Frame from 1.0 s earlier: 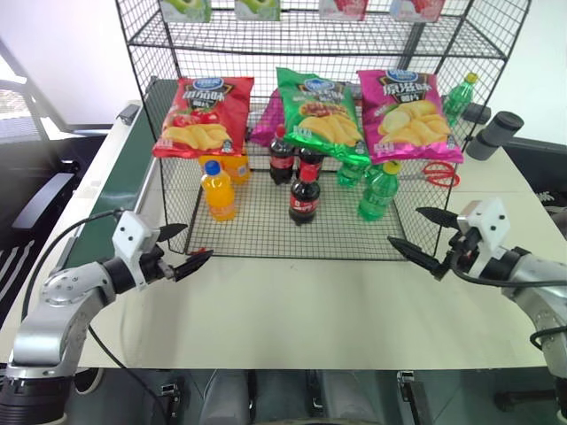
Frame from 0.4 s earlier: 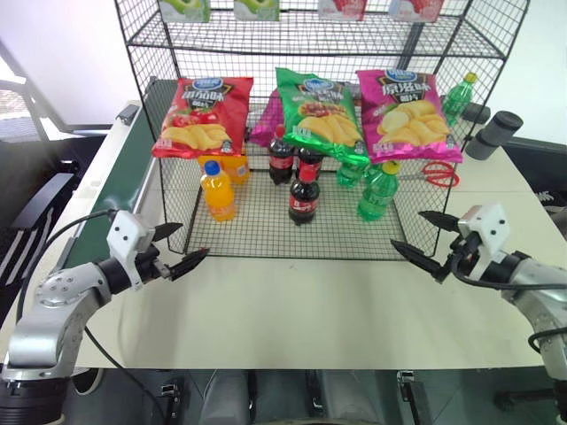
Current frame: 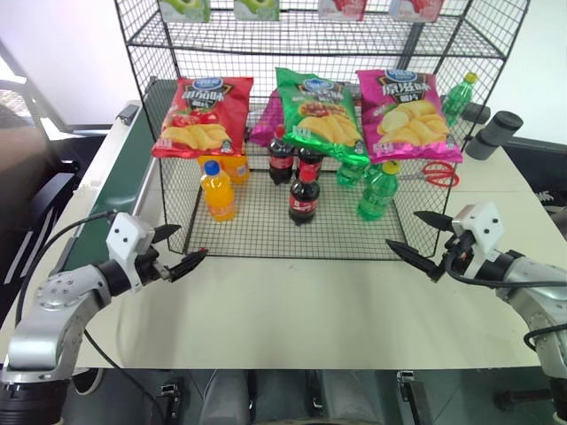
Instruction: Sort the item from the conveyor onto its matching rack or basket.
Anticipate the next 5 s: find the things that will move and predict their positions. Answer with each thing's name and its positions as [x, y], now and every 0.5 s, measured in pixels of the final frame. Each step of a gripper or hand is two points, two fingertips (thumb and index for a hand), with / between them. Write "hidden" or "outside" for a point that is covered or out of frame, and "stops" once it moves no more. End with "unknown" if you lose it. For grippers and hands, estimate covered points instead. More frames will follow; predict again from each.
cola bottle with red cap: [304, 196] [304, 196] [296, 206] [283, 223] [16, 42] [134, 49] [146, 78] [140, 85] [135, 97] [127, 108] [119, 122]
left gripper: [182, 226]/[208, 251] [182, 229]/[208, 254] [182, 228]/[208, 252] [182, 225]/[208, 250] [181, 227]/[208, 251] [137, 221]/[171, 235] [89, 208]/[134, 210] [81, 216]/[127, 212] stops
right gripper: [413, 212]/[385, 240] [411, 217]/[384, 244] [409, 219]/[383, 247] [407, 222]/[381, 250] [397, 218]/[371, 245] [378, 217]/[354, 243] [361, 216]/[337, 242] [340, 215]/[315, 242] [331, 214]/[307, 240] [317, 216]/[294, 246] [301, 220]/[281, 255]
human hand: outside [266, 197]/[287, 186] [288, 195]/[306, 193] [269, 212]/[291, 197] [3, 3]/[22, 3] [115, 24]/[131, 20] [125, 47]/[144, 43] outside outside outside outside

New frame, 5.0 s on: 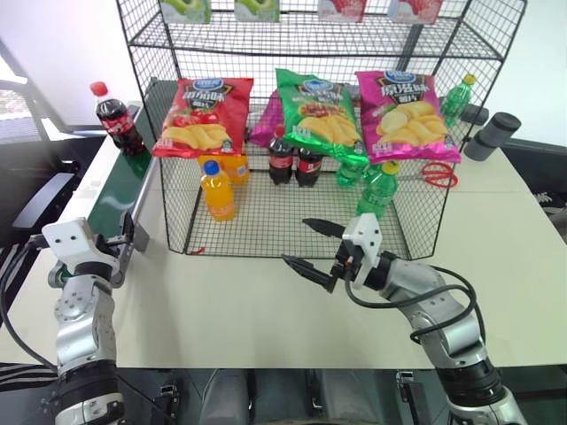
cola bottle with red cap: [119, 122] [110, 137] [101, 153] [90, 171] [79, 194] [81, 209] [130, 203] [180, 197] [260, 228] [268, 233] [278, 222]
left gripper: [82, 218]/[128, 212] [82, 218]/[128, 212] [81, 218]/[126, 211] [77, 218]/[122, 211] [70, 219]/[113, 211] [77, 218]/[118, 212] [123, 215]/[164, 218] [168, 212]/[209, 225] [253, 236]/[273, 265] [260, 238]/[280, 267] [251, 236]/[271, 266]
right gripper: [301, 220]/[281, 255] [299, 223]/[279, 258] [298, 224]/[278, 260] [297, 225]/[276, 260] [297, 226]/[276, 261] [296, 225]/[277, 261] [295, 220]/[278, 257] [293, 215]/[279, 252] [270, 213]/[252, 255] [275, 220]/[254, 248] [285, 212]/[263, 232]

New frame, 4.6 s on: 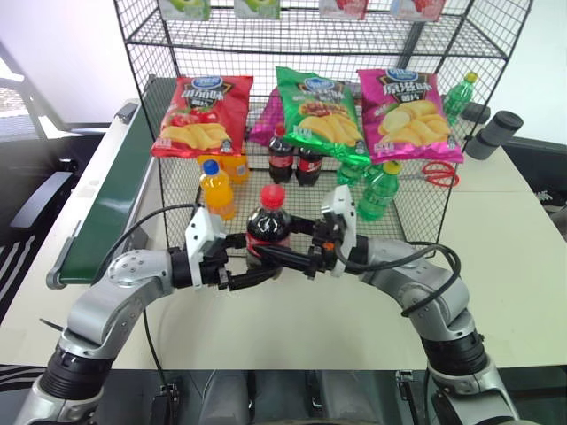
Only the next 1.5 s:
cola bottle with red cap: [268, 233] [280, 219] [292, 206] [299, 197]
left gripper: [260, 237]/[279, 269] [248, 236]/[270, 266] [237, 235]/[260, 262] [230, 234]/[254, 260]
right gripper: [275, 220]/[253, 248] [288, 210]/[265, 228] [301, 199]/[277, 208] [310, 192]/[283, 197]

